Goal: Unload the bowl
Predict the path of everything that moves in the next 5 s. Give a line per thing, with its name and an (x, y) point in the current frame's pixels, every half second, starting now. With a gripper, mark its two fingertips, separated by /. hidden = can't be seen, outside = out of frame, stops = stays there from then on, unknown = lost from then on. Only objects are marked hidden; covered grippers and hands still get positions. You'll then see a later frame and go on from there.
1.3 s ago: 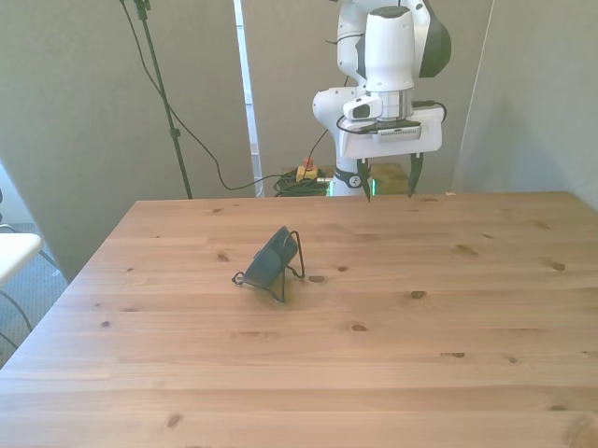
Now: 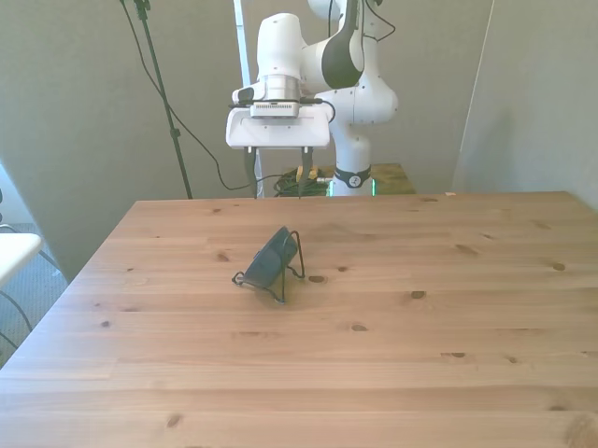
dark teal bowl: (271, 258) (271, 258) (271, 258) (271, 258) (270, 258) (269, 245) (269, 223) (321, 208) (345, 220) (339, 232) (338, 235)
gripper: (256, 197)/(297, 198) (262, 229)/(304, 230) (266, 234)/(308, 233) (272, 239)/(308, 235) (284, 243)/(303, 240) (291, 239)/(291, 238) (293, 218)/(293, 218) (350, 187)/(350, 187) (373, 216)/(373, 216) (364, 221)/(364, 221) (364, 233)/(364, 233)

